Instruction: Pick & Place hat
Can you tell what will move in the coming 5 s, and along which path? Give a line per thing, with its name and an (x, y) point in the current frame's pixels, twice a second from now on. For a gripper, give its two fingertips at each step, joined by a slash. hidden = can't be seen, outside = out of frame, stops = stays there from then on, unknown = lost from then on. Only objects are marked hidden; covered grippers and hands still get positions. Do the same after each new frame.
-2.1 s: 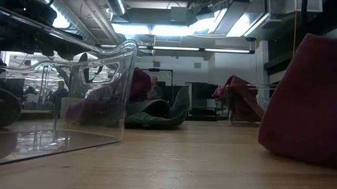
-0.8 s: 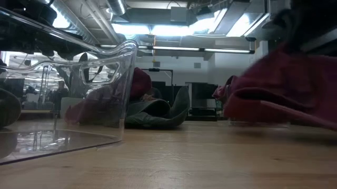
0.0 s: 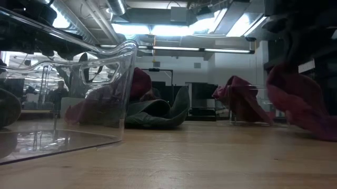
maroon baseball cap: (305, 102) (254, 83) (208, 26) (187, 15) (180, 20) (177, 22) (175, 23) (176, 24) (177, 25) (175, 23) (172, 22)
robot's left gripper: (92, 45)/(83, 39) (92, 46)/(83, 39) (92, 45)/(83, 39) (92, 46)/(84, 40) (93, 48)/(88, 37) (92, 52)/(90, 32) (104, 4)/outside outside (152, 8)/outside (153, 10)/(152, 2) (152, 15)/(153, 13)
robot's right gripper: (279, 65)/(279, 65) (246, 33)/(246, 33) outside outside outside outside outside outside outside outside outside

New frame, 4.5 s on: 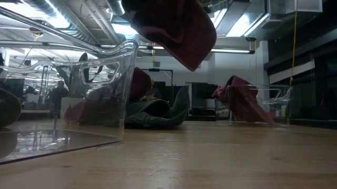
maroon baseball cap: (175, 23) (172, 22) (165, 21) (150, 21) (150, 15) (152, 10) (157, 6) (156, 4) (155, 5) (161, 7) (178, 11)
robot's left gripper: (153, 10)/(152, 2) (152, 15)/(153, 13) (153, 11)/(154, 11) outside outside outside outside outside outside outside outside

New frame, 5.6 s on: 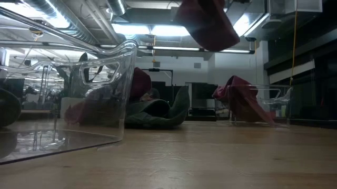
maroon baseball cap: (208, 17) (218, 29) (227, 36) (235, 52) (234, 67) (236, 73) (233, 58) (240, 58) (244, 75) (245, 81) (245, 81)
robot's right gripper: outside (220, 14)/(220, 14) (231, 20)/(231, 20) (239, 37)/(239, 38) (237, 57)/(237, 57) (240, 68)/(240, 68) (236, 46)/(236, 46) (243, 44)/(243, 44) (243, 61)/(243, 61) (250, 72)/(250, 72) (247, 70)/(247, 70)

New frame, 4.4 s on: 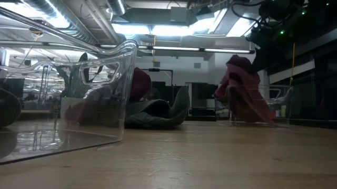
maroon baseball cap: (245, 81) (245, 81) (245, 82) (245, 82) (244, 87) (244, 92) (243, 90) stops
robot's left gripper: outside outside outside outside outside outside outside outside (135, 16)/(137, 13) (130, 38)/(133, 31) (108, 68)/(114, 64)
robot's right gripper: (246, 69)/(246, 69) (248, 71)/(248, 71) (246, 70)/(247, 70) (236, 44)/(239, 47) (234, 58)/(234, 58) (225, 87)/(225, 87) (221, 65)/(221, 65) (223, 32)/(224, 35) (226, 26)/(229, 33) stops

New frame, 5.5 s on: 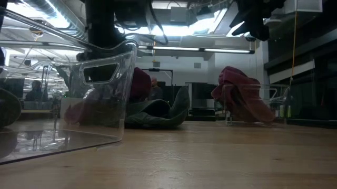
maroon baseball cap: (113, 96) (121, 85) (126, 58) (131, 36) (139, 22) (151, 11) (162, 0) hidden (175, 1) (176, 3) (178, 4)
dark green baseball cap: (145, 111) (154, 112) stops
robot's left gripper: (103, 91)/(108, 92) (106, 76)/(106, 76) (113, 48)/(113, 48) (117, 30)/(117, 29) (128, 4)/(128, 4) outside outside outside outside outside outside
robot's right gripper: (227, 26)/(229, 32) (227, 27)/(229, 33) (227, 27)/(229, 33) (227, 27)/(229, 33) (222, 22)/(223, 28) (220, 19)/(221, 25) (215, 12)/(216, 19) outside outside outside outside

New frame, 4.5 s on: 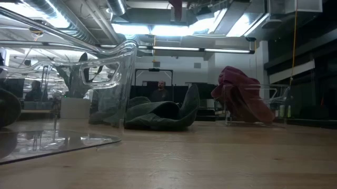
maroon baseball cap: (176, 3) (178, 4) (179, 4) (180, 4) (179, 4) (178, 3) (202, 6) (206, 8) (194, 10) (176, 14) (166, 12)

